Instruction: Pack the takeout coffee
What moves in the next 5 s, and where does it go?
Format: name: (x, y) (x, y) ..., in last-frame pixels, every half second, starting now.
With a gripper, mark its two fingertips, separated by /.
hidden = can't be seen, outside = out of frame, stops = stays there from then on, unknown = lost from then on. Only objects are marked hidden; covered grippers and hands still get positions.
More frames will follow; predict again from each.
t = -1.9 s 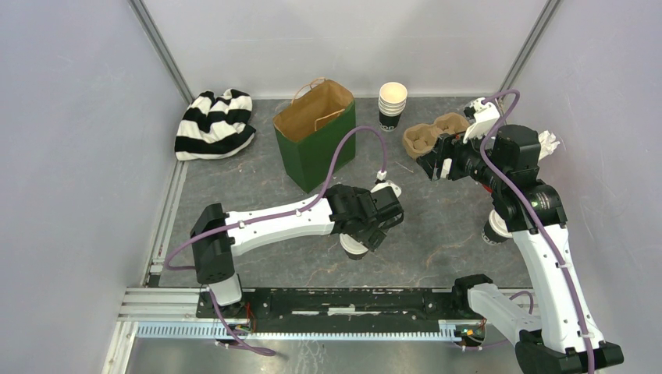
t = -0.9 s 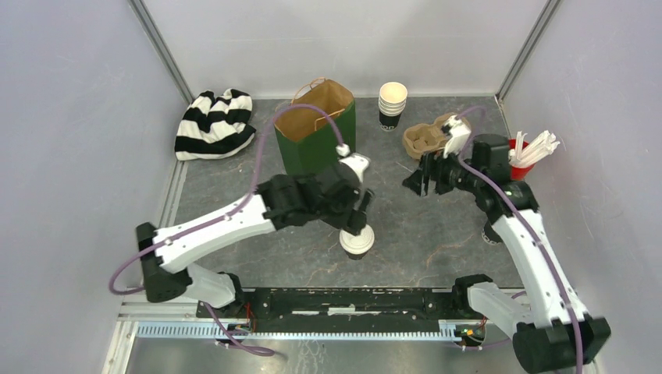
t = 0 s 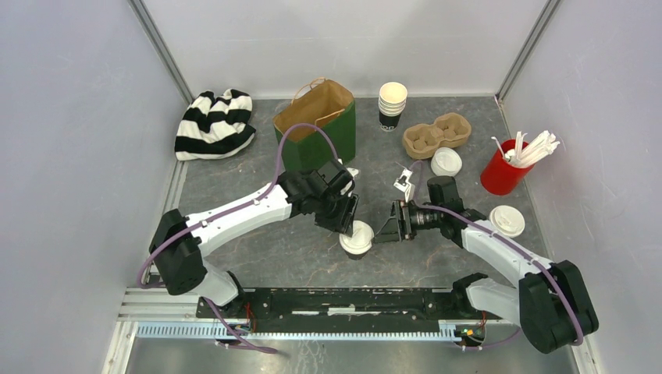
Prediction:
robot's right gripper: (372, 242)/(378, 240) (370, 243)/(376, 241) (369, 239)/(376, 235) (372, 240)/(379, 235) (379, 243)/(383, 241) (377, 246)/(380, 244) (377, 247)/(379, 247) (376, 234)/(382, 232) (374, 224)/(381, 223) stops

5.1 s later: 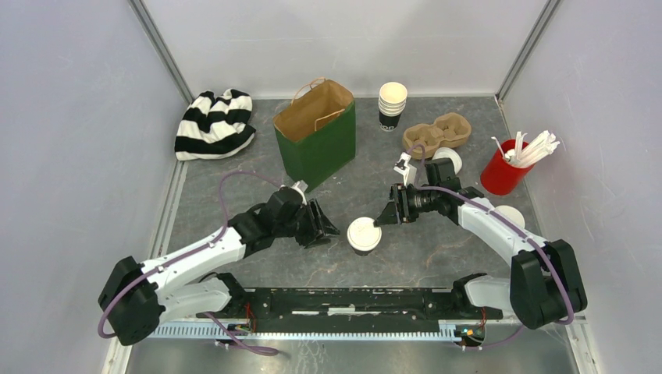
black coffee cup with white lid: (364, 237) (364, 237) (365, 237) (366, 237) (365, 242) (366, 246) (366, 249) (367, 249) (366, 250) (366, 240) (362, 235)
robot's left gripper: (331, 239)/(340, 233) (340, 232)/(347, 227) (343, 234)/(348, 230) (344, 234)/(350, 231) (337, 228)/(356, 221) (354, 231)/(367, 230) (364, 215)/(381, 217) (333, 242)/(356, 242) (337, 267)/(354, 262) (335, 244)/(350, 240) (335, 238)/(354, 230)
robot's right gripper: (374, 224)/(381, 222) (375, 226)/(380, 225) (375, 226)/(379, 225) (376, 229)/(379, 229) (375, 234)/(380, 233) (375, 237)/(382, 237) (375, 243)/(384, 242) (368, 230)/(378, 224) (368, 240)/(374, 238) (372, 230)/(379, 230) (369, 225)/(376, 227)

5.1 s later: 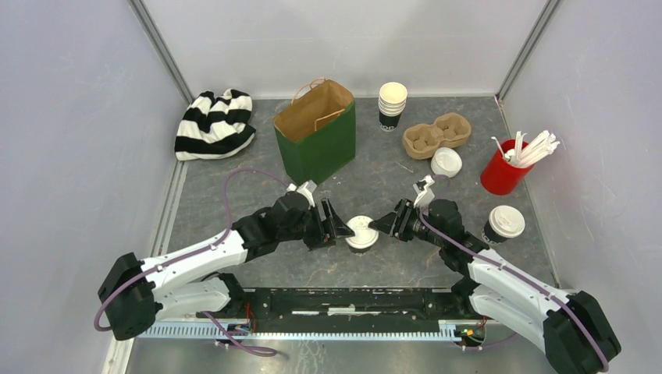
black coffee cup with white lid: (361, 235) (361, 235) (360, 235) (360, 236) (361, 236) (363, 236) (362, 236) (379, 231) (411, 220) (442, 210) (452, 209)
robot's left gripper: (336, 241)/(353, 233) (339, 246)/(351, 239) (341, 245)/(351, 240) (342, 243)/(351, 239) (341, 243)/(350, 238) (331, 234)/(353, 229) (308, 220)/(329, 216) (303, 224)/(324, 219) (302, 225)/(324, 220) (308, 224)/(331, 220) (315, 214)/(339, 212)
robot's right gripper: (369, 224)/(377, 226) (368, 224)/(377, 227) (369, 224)/(373, 226) (373, 228)/(376, 229) (373, 227)/(377, 228) (369, 214)/(386, 207) (353, 236)/(374, 217) (347, 242)/(368, 221) (356, 234)/(379, 217) (434, 199)/(462, 201) (443, 199)/(475, 201)

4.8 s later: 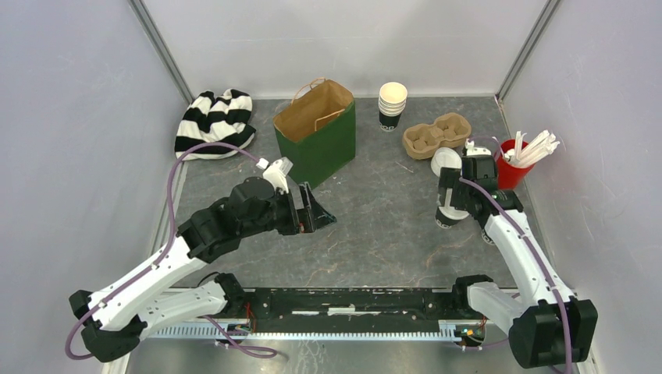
robot's left gripper: (311, 221)/(334, 218) (322, 198)/(347, 201) (329, 174)/(356, 183) (326, 165)/(354, 174) stops
robot's right gripper: (442, 198)/(473, 202) (445, 180)/(477, 180) (411, 147)/(429, 145) (403, 140)/(415, 139) (414, 133)/(427, 132) (426, 129)/(445, 123) (431, 132)/(441, 129) (433, 130)/(438, 129) (433, 131)/(452, 127) (431, 132)/(447, 129) (432, 134)/(442, 132)

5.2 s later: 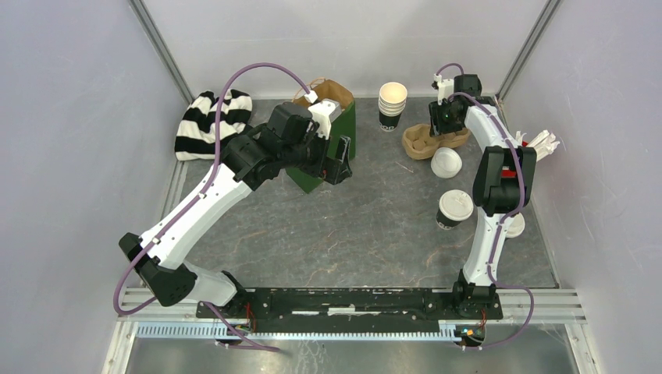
brown cardboard cup carrier: (437, 135) (437, 132) (433, 128) (390, 157) (385, 151) (383, 150) (385, 152) (373, 147) (364, 147) stops
robot's left gripper: (324, 161)/(350, 173) (325, 162)/(351, 174) (323, 160)/(350, 172) (330, 146)/(353, 149) (344, 169)/(359, 164) (350, 154)/(356, 151) (352, 152)/(352, 152) (336, 148)/(336, 148) (325, 149)/(325, 149) stops
robot's right gripper: (432, 134)/(442, 132) (434, 131)/(443, 129) (432, 122)/(442, 121) (386, 151)/(396, 148) (383, 151)/(393, 150) (379, 149)/(389, 149) (373, 145)/(395, 143) (408, 153)/(419, 155) (406, 146)/(408, 149) stops

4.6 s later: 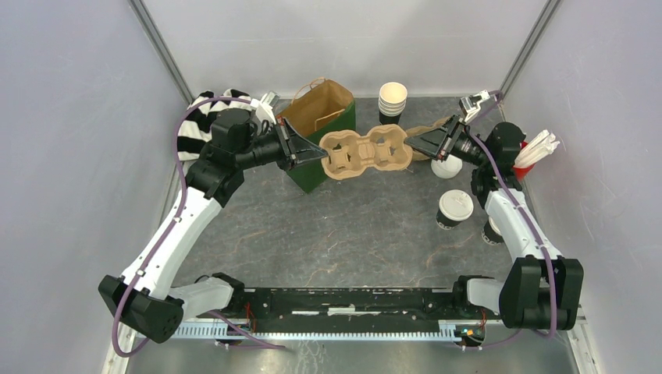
brown cardboard cup carrier: (366, 152) (363, 152) (364, 150) (365, 149) (393, 159) (400, 153) (407, 130) (409, 125) (408, 131) (415, 126) (403, 131)
green paper bag: (316, 134) (316, 134) (316, 134) (316, 134) (316, 134) (319, 137) (321, 138) (321, 138) (321, 139) (330, 151) (341, 174)
robot's left gripper: (326, 153)/(326, 153) (325, 154)/(325, 154) (325, 153)/(325, 153) (316, 160)/(326, 151) (279, 133)/(303, 126) (312, 124)/(333, 126) (329, 132)/(329, 132) (309, 144)/(329, 154) (323, 117)/(347, 126) (351, 135)/(351, 135) (343, 169)/(346, 174)
robot's right gripper: (406, 140)/(406, 142) (404, 144)/(405, 146) (403, 143)/(403, 144) (404, 140)/(404, 140) (421, 151)/(421, 151) (426, 141)/(426, 141) (439, 120)/(439, 120) (443, 106)/(443, 106) (438, 119)/(438, 119) (442, 118)/(442, 118) (440, 107)/(440, 107)

